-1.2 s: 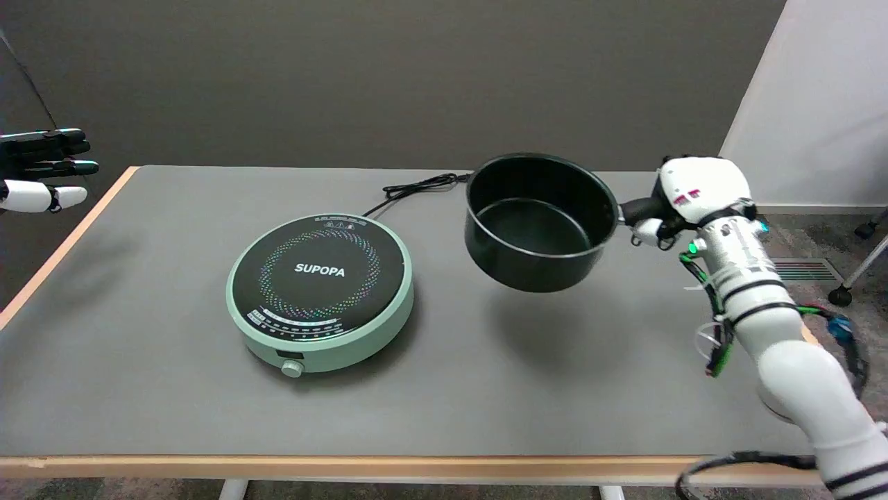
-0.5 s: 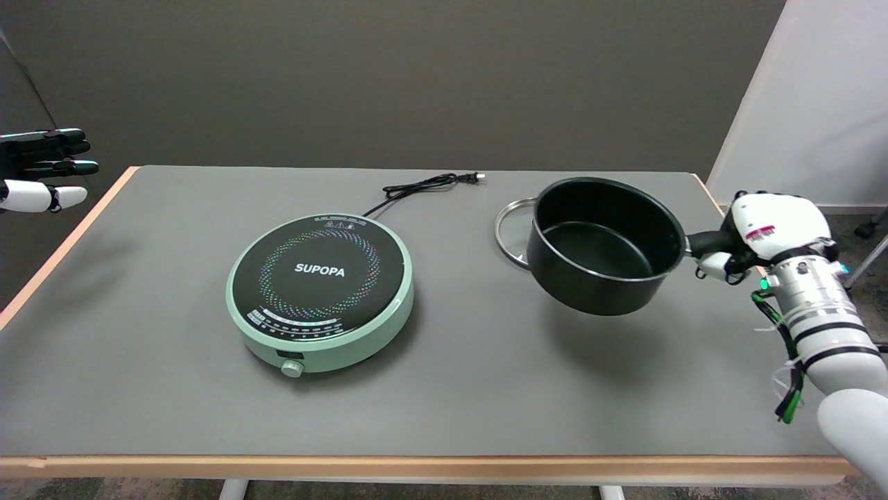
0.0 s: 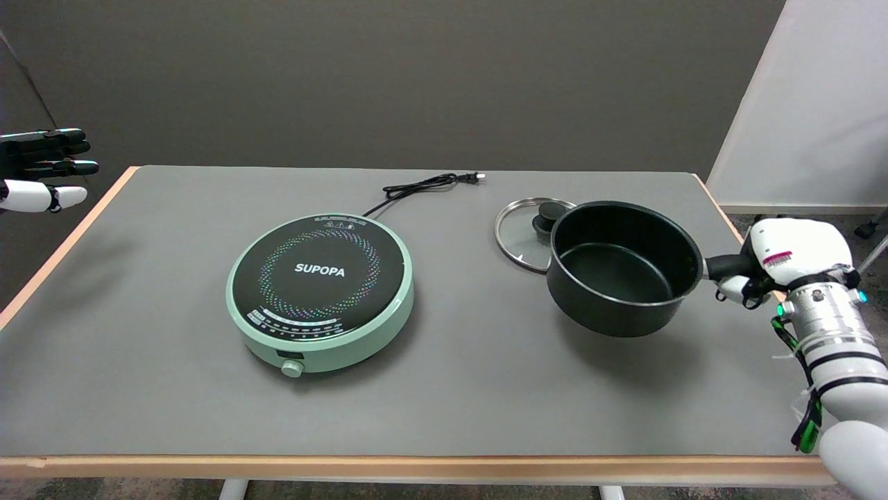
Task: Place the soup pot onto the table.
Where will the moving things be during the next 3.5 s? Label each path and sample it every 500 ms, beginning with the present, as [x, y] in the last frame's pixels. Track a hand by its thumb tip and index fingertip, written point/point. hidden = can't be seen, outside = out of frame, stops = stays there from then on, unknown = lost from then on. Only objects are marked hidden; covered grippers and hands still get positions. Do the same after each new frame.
black soup pot with long handle: [633, 268] [633, 289] [632, 303] [632, 308] stops
right robot hand: [720, 282]/[741, 268] [720, 306]/[742, 291] [720, 321]/[742, 306] [719, 323]/[741, 307] [717, 326]/[742, 303] [741, 350]/[775, 251] [756, 364]/[798, 218] [736, 347]/[788, 192]

